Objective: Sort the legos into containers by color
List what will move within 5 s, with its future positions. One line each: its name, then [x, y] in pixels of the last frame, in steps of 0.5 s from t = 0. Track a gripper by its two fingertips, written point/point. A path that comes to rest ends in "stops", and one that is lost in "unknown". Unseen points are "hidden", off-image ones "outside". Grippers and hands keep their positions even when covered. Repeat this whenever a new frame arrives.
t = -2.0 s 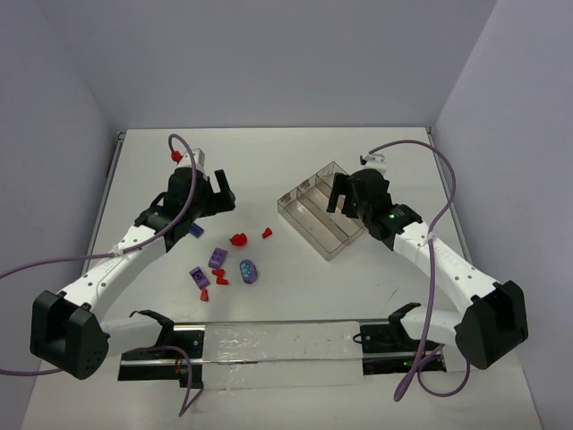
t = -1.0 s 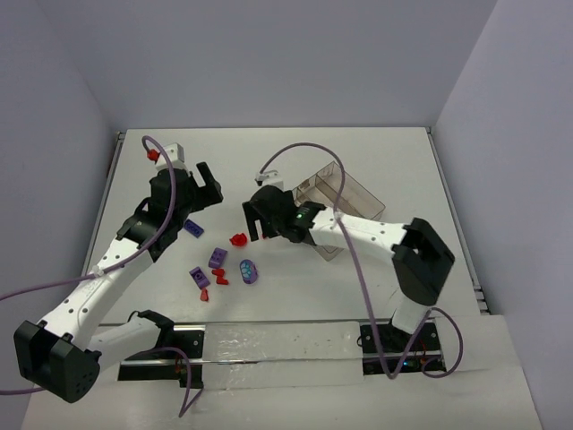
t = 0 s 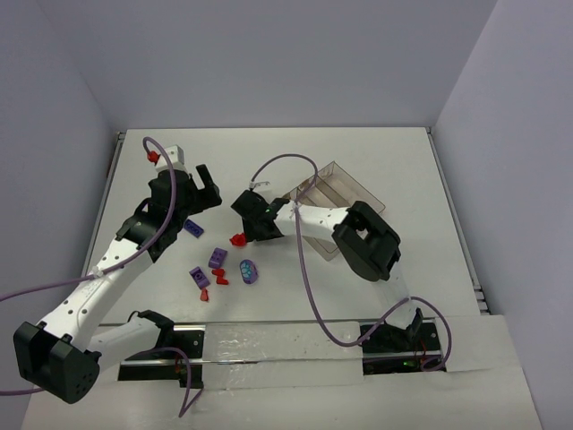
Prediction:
small red lego cone: hidden [266, 232] [265, 230] hidden [348, 185] [349, 194] hidden [349, 194] [349, 194] [349, 194] hidden
left gripper: [201, 166]/[187, 174] [201, 166]/[187, 174] [201, 167]/[188, 175] [205, 167]/[190, 175] [205, 166]/[191, 174] [203, 168]/[190, 176] [200, 167]/[187, 176] [190, 166]/[175, 175] stops
right gripper: [250, 240]/[273, 236] [256, 235]/[272, 232] [258, 232]/[271, 229] [313, 187]/[323, 190] [342, 183]/[353, 186] [329, 183]/[347, 188] [274, 212]/[290, 210] [238, 252]/[255, 242] [226, 251]/[247, 240] [232, 247]/[248, 239] [269, 207]/[283, 204]

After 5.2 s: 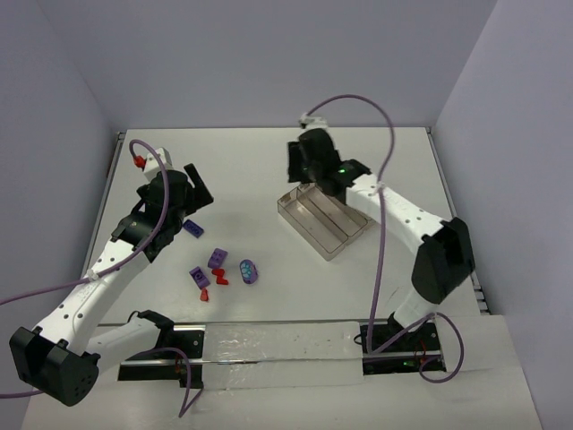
oval purple lego with teal print: [248, 271] [248, 271] [248, 271] [248, 271] [248, 271] [250, 271] [264, 253] [304, 193] hidden hidden hidden
left gripper: [188, 165]/[175, 174] [188, 165]/[175, 174] [189, 165]/[176, 174] [189, 165]/[175, 174] [186, 167]/[173, 177] [183, 170]/[170, 180] [184, 170]/[171, 180] [184, 170]/[171, 180] [183, 170]/[171, 180] [183, 171]/[170, 181] [190, 191]/[172, 204]
right gripper: [292, 181]/[306, 182] [339, 185]/[355, 189] [337, 187]/[355, 191] [300, 212]/[317, 211] [250, 261]/[267, 252] [245, 279]/[262, 268] [258, 259]/[273, 252] [298, 196]/[313, 196] [295, 199]/[311, 198] [275, 212]/[291, 209] [261, 225]/[277, 221]

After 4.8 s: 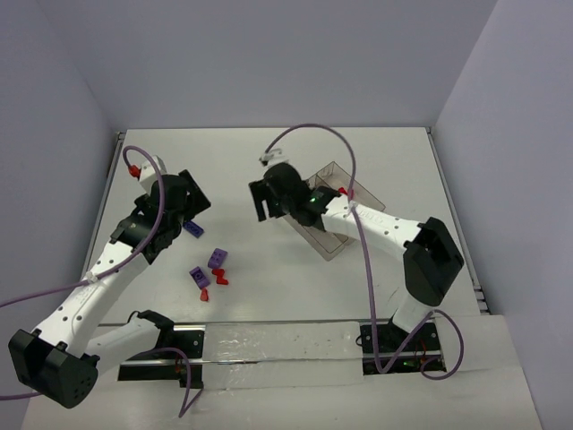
flat indigo lego plate: [193, 228] [193, 228] [193, 228] [199, 226] [239, 205] [283, 207] [305, 206] [299, 219] stops
left gripper: [183, 171]/[170, 181] [202, 224]/[176, 241] [202, 224]/[181, 242] [204, 225]/[194, 231] [245, 204]/[235, 211] [289, 206]/[280, 212] [311, 204]/[300, 211] [320, 197]/[289, 212] [240, 195]/[213, 213] [235, 237]/[200, 247] [238, 245]/[204, 254]
right gripper: [262, 220]/[278, 216] [259, 232]/[276, 228] [270, 226]/[287, 223] [280, 224]/[297, 222] [324, 201]/[341, 205] [348, 203]/[365, 211] [356, 204]/[372, 213] [354, 206]/[370, 214] [309, 229]/[327, 231] [301, 231]/[319, 232] [301, 231]/[319, 232]

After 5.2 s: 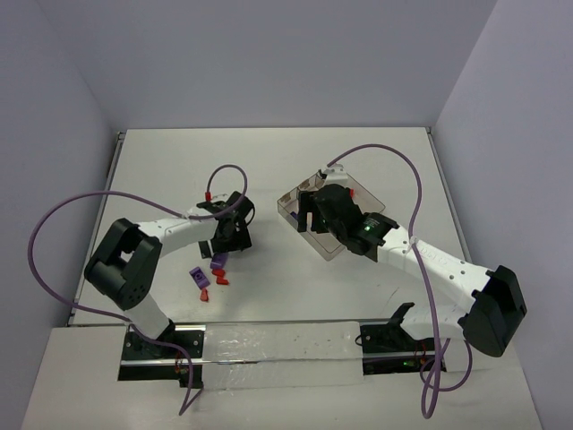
purple studded lego brick: [219, 259] [218, 260] [216, 262] [217, 261] [233, 228] [288, 191] [324, 190] [341, 211] [348, 224] stops
left gripper: [240, 248]/[206, 256] [232, 252]/[203, 260] [226, 254]/[205, 260] [222, 254]/[207, 258] [236, 219]/[222, 226] [289, 182]/[276, 190] [325, 181]/[312, 189] [340, 184]/[318, 195] [293, 214]/[262, 229] [222, 255]/[195, 273] [203, 269]/[185, 284]
right gripper: [302, 231]/[320, 232] [302, 231]/[320, 232] [302, 231]/[320, 232] [302, 231]/[320, 232] [316, 222]/[333, 225] [353, 212]/[369, 220] [365, 214]/[380, 223] [366, 216]/[381, 225] [362, 217]/[378, 226] [356, 218]/[373, 226] [353, 219]/[369, 226]

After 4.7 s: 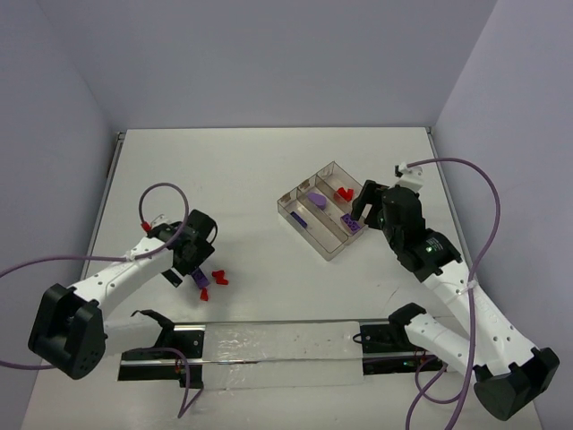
long purple lego brick: [200, 278] [200, 278] [201, 239] [295, 185] [332, 195] [332, 215] [328, 212] stops
left gripper: [202, 264]/[177, 285] [204, 272]/[190, 284] [205, 236]/[192, 247] [301, 182]/[288, 193] [338, 191]/[324, 199] [350, 193]/[318, 207] [317, 204]/[286, 216] [229, 262]/[201, 277] [230, 274]/[208, 289] [233, 277]/[214, 290] [229, 279]/[218, 286]
right gripper: [355, 219]/[371, 226] [351, 219]/[368, 226] [350, 219]/[367, 226] [363, 219]/[379, 227] [368, 220]/[383, 229] [368, 221]/[383, 230] [366, 222]/[382, 231] [356, 221]/[372, 228] stops

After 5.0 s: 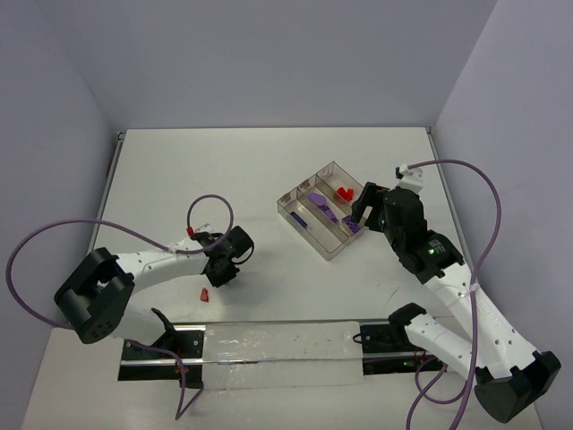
left gripper: [229, 279]/[218, 286] [246, 279]/[235, 284] [282, 260]/[268, 265] [295, 255]/[267, 264] [268, 243]/[239, 254] [224, 219]/[199, 238] [208, 209]/[185, 231] stops
right gripper: [355, 221]/[371, 228] [354, 221]/[370, 228] [357, 221]/[373, 229] [355, 223]/[372, 230] [330, 236]/[348, 240] [286, 263]/[307, 260] [271, 273]/[291, 267] [274, 264]/[285, 262] [277, 245]/[286, 244] [331, 189]/[341, 192] [341, 185]/[351, 187]

